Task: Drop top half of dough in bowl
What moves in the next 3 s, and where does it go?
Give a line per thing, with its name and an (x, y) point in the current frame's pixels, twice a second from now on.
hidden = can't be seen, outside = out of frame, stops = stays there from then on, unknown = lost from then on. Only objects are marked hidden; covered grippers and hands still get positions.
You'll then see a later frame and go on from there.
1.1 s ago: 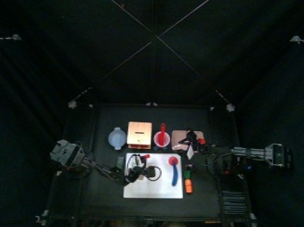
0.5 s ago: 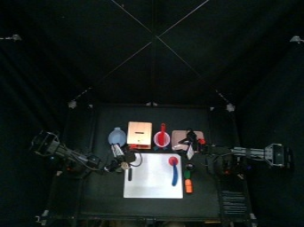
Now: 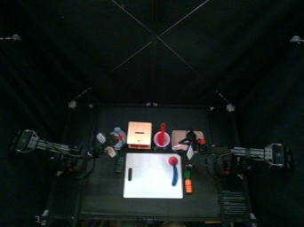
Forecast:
red dough half: (120, 137) (118, 136) (116, 131) (117, 136) (117, 132) stops

